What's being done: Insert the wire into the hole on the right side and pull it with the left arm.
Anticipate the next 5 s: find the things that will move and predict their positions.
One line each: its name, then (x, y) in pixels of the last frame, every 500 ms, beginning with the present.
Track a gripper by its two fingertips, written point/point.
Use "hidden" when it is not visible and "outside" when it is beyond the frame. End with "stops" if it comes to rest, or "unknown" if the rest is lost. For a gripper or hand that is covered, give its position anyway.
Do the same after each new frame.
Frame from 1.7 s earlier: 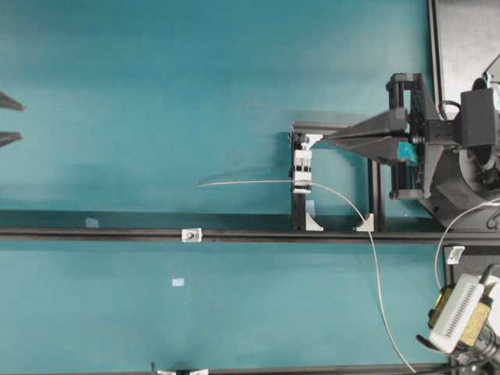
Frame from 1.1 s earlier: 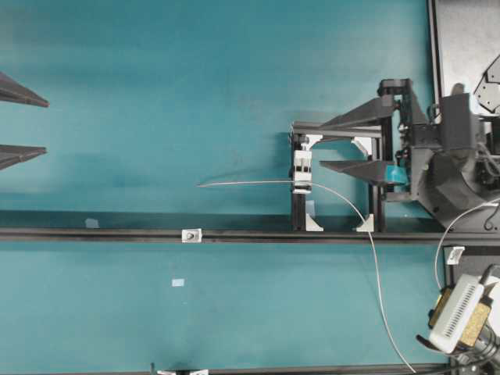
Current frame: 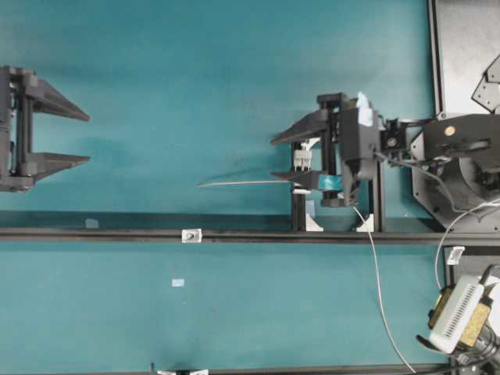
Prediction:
thin white wire: (355, 209) (355, 209) (355, 209) (355, 209) (355, 209) (355, 209) (355, 209) (355, 208) (350, 208) (341, 208) (332, 208)
robot's left gripper: (89, 120)/(89, 161) (105, 121)/(107, 161) (112, 122)/(115, 160) (117, 122)/(119, 160) (119, 122)/(122, 160) (119, 122)/(122, 160) (119, 122)/(122, 160) (119, 122)/(122, 160) (120, 122)/(122, 160) (125, 122)/(127, 160) (132, 122)/(135, 161)
robot's right gripper: (276, 177)/(277, 140) (257, 182)/(259, 146) (243, 186)/(244, 151) (236, 188)/(238, 153) (233, 188)/(235, 154) (233, 177)/(234, 165) (234, 172)/(234, 171) (234, 172)/(234, 171) (235, 165)/(235, 163) (241, 157)/(241, 156) (248, 157)/(248, 156)

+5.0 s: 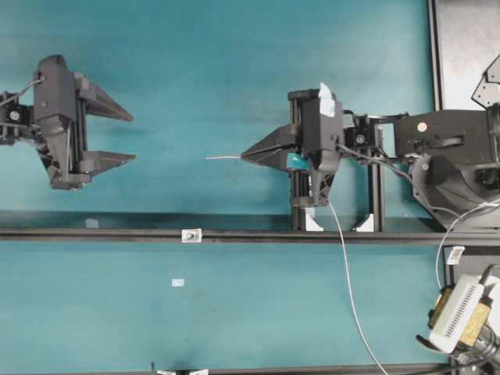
thin white wire: (332, 208) (339, 221) (341, 234) (335, 248) (331, 265) (327, 266) (324, 267) (323, 268) (322, 268) stops
robot's left gripper: (132, 122)/(135, 161) (136, 140)/(137, 179) (142, 160)/(139, 200) (152, 182)/(148, 221) (169, 198)/(164, 236) (174, 207)/(168, 245) (175, 211)/(168, 249) (175, 214)/(168, 252) stops
robot's right gripper: (248, 157)/(248, 156) (257, 174)/(257, 173) (260, 194)/(260, 192) (255, 216)/(255, 214) (250, 236)/(250, 235) (247, 236)/(247, 235) (246, 236)/(246, 235) (245, 235)/(245, 234) (244, 236)/(244, 235) stops

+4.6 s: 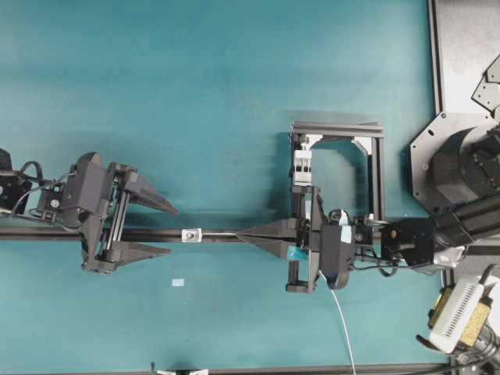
thin white wire: (321, 268) (319, 270) (311, 270) (297, 269) (287, 269) (285, 269) (284, 269) (284, 270) (284, 269) (282, 269) (278, 268)
robot's left gripper: (176, 216)/(169, 254) (178, 216)/(170, 254) (180, 221)/(172, 259) (180, 222)/(171, 261) (180, 222)/(171, 261) (182, 223)/(174, 262) (184, 226)/(177, 260) (180, 243)/(180, 243) (179, 244)/(179, 244) (179, 243)/(179, 243) (175, 242)/(175, 242)
robot's right gripper: (244, 236)/(244, 235) (239, 240)/(239, 238) (231, 237)/(231, 235) (220, 235)/(221, 234) (212, 236)/(212, 235) (209, 237)/(210, 236) (209, 237)/(209, 235) (210, 238)/(210, 236) (208, 238)/(208, 236) (206, 250)/(210, 220) (208, 258)/(214, 211)

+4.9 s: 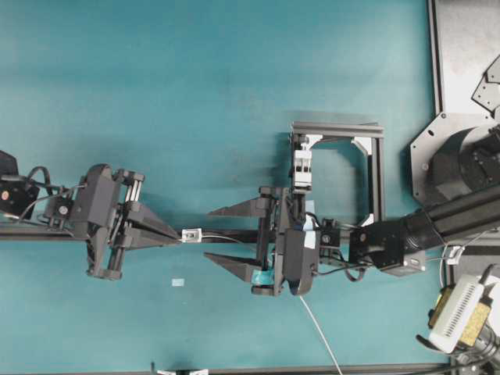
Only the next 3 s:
thin white wire: (281, 269) (263, 264) (245, 260) (237, 255) (232, 253) stops
robot's left gripper: (177, 243)/(177, 243) (159, 238)/(159, 238) (121, 232)/(121, 232) (90, 228)/(90, 228) (66, 222)/(66, 222) (59, 221)/(59, 221) (66, 200)/(53, 240)

